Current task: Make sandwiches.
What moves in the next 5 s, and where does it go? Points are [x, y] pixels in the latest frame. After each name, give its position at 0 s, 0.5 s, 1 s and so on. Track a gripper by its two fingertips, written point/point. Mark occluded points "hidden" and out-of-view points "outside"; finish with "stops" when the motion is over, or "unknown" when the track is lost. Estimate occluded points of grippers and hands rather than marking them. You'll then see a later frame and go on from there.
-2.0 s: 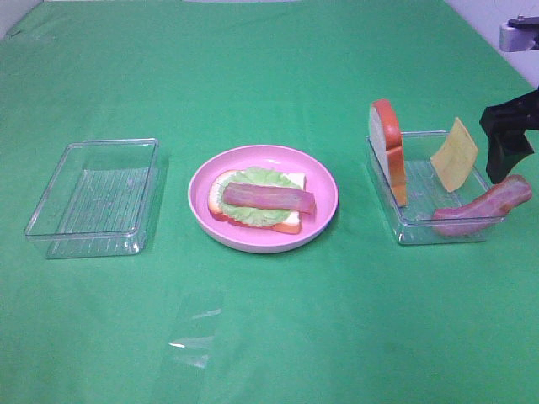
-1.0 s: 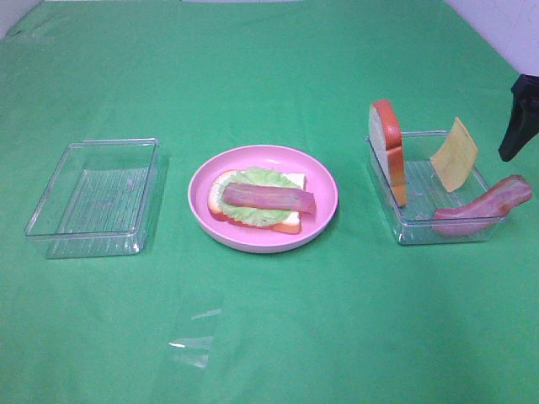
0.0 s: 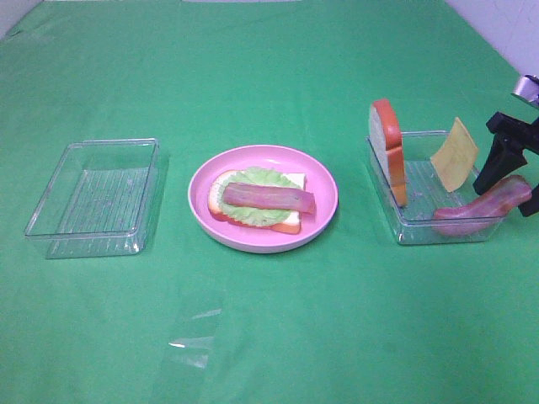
bacon strip: [483, 208] [483, 208] [483, 209] [479, 203] [497, 156] [495, 123] [384, 116] [323, 126] [298, 147] [272, 169] [269, 181]
black robot gripper: [478, 194]/[525, 215] [488, 196]/[520, 206] [497, 199]/[516, 197] [496, 190]/[511, 187] [517, 138]/[529, 134] [513, 105]/[525, 101] [396, 100]/[413, 93] [333, 116]/[348, 109] [314, 143]/[327, 136] [294, 170]/[306, 163] [281, 180]/[310, 176]

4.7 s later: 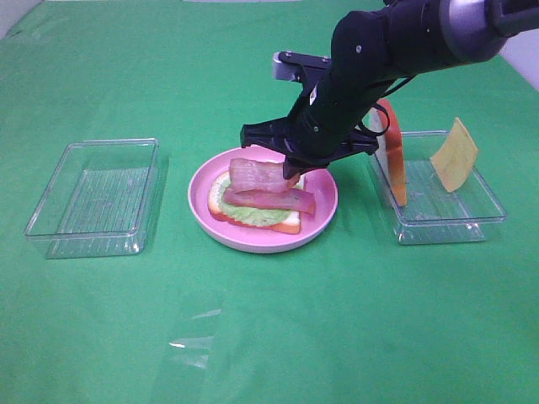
bacon strip: [264, 176] [272, 183] [280, 187] stops
yellow cheese slice: [455, 156] [455, 156] [455, 156] [455, 156] [455, 156] [455, 156] [455, 156] [455, 156] [455, 156] [455, 156] [461, 144]
black robot gripper: [288, 178]/[299, 172] [277, 181]/[316, 178] [262, 167]/[332, 165] [272, 66]/[349, 56] [330, 57]/[406, 47] [400, 70]/[473, 63] [470, 83]/[537, 80] [441, 147]/[510, 144] [442, 156]/[497, 153] [460, 156]/[483, 149] [470, 143]/[483, 135]

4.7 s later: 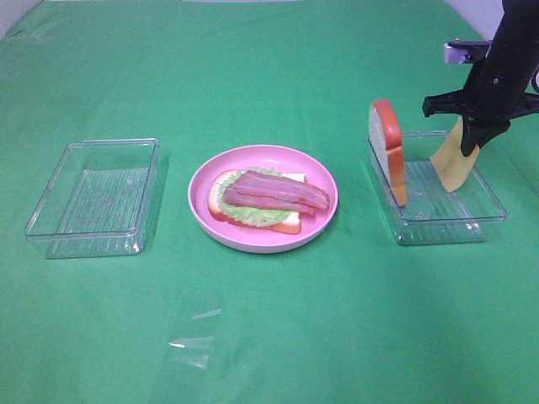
yellow cheese slice: [456, 156] [467, 126] [467, 63] [396, 51] [334, 105] [272, 159] [244, 185] [255, 187] [260, 190] stops
black robot gripper: [466, 156]/[478, 147] [475, 126]/[489, 117] [474, 62]/[490, 53] [405, 47]/[421, 38] [341, 102]/[355, 93] [277, 156]/[288, 148] [251, 183]/[261, 175] [253, 187]/[284, 174] [259, 185]/[316, 160] [283, 111]/[347, 84] [320, 22]/[387, 0]

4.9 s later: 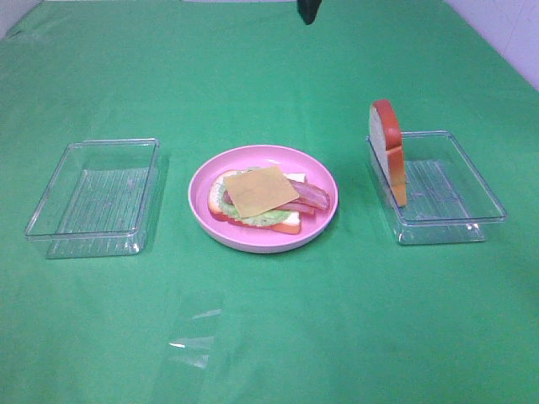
white bread slice: [387, 151] [387, 151] [387, 151] [387, 151] [387, 151] [393, 153] [403, 108] [397, 62] [315, 94] [271, 143] [254, 174]
black robot gripper: [308, 24]/[375, 0] [394, 9]/[466, 0] [382, 52]/[453, 41] [363, 102]/[433, 87] [362, 143]/[415, 131] [376, 144]/[410, 130] [391, 97]/[418, 78] [385, 48]/[415, 28] [307, 78]/[341, 63] [263, 128]/[294, 113] [245, 160]/[280, 143]

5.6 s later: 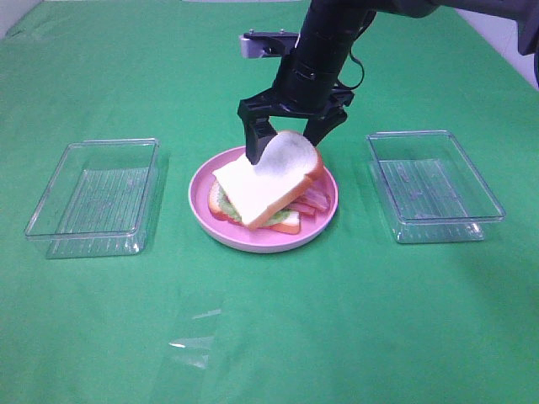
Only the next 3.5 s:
black robot gripper: [253, 163]/[310, 147] [293, 72]/[355, 50] [358, 85]/[422, 60] [480, 245]/[520, 208] outside outside outside outside

